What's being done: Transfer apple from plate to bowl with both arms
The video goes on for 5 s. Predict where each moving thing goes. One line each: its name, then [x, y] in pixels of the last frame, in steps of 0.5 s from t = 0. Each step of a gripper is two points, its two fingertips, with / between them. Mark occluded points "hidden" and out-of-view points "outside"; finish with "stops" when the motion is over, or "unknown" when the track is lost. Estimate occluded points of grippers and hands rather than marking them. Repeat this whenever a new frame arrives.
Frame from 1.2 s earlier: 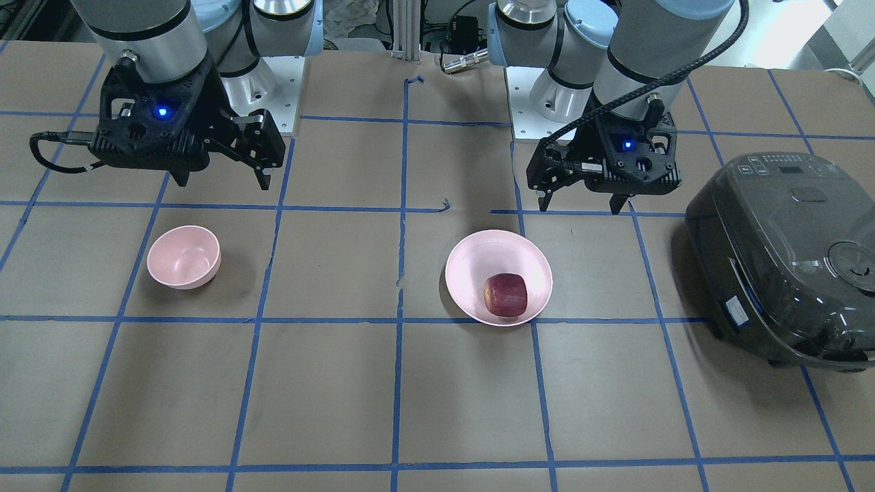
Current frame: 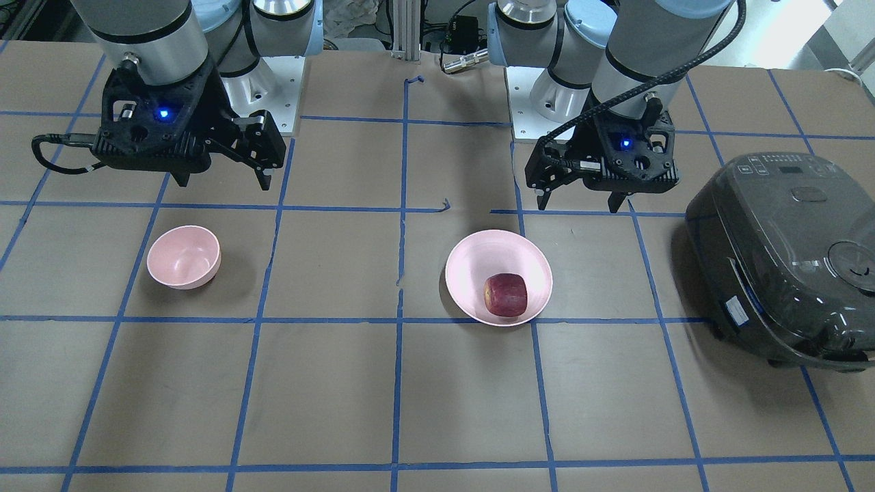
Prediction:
small pink bowl: [183, 257] [183, 257] [183, 257] [183, 257] [183, 257] [183, 257] [183, 257] [200, 260] [250, 271] [292, 272] [331, 268]
robot's left gripper: [609, 208]/[545, 207] [609, 208]/[545, 207] [611, 209]/[546, 207] [609, 209]/[545, 208] [595, 233]/[534, 232] [562, 273]/[508, 273] [541, 282]/[493, 282] [535, 288]/[488, 289] [525, 295]/[482, 296] [518, 296]/[484, 296] [513, 299]/[477, 298]
robot's right gripper: [264, 183]/[190, 180] [264, 184]/[190, 180] [264, 183]/[190, 180] [261, 185]/[188, 182] [200, 209]/[131, 205] [166, 253]/[110, 250] [185, 264]/[140, 263] [165, 259]/[159, 259] [201, 272]/[198, 272] [297, 267]/[295, 267] [310, 268]/[301, 268]

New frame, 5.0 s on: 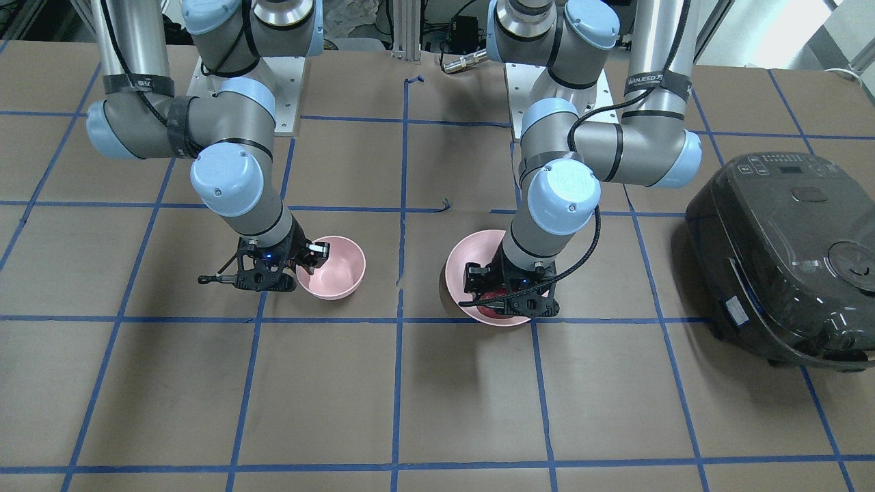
dark red apple: [503, 294] [454, 283] [406, 273] [371, 266] [351, 262] [335, 261] [332, 264] stops
robot's left gripper: [513, 299]/[477, 298] [475, 292]/[438, 292] [418, 275]/[382, 277] [380, 260]/[343, 261] [356, 255]/[319, 258] [351, 260]/[316, 264] [352, 262]/[310, 267] [379, 270]/[329, 274] [446, 259]/[392, 257] [597, 220]/[535, 217] [630, 196]/[562, 194]
robot's right gripper: [310, 268]/[301, 268] [306, 258]/[257, 255] [267, 183]/[198, 177] [260, 170]/[188, 163] stops

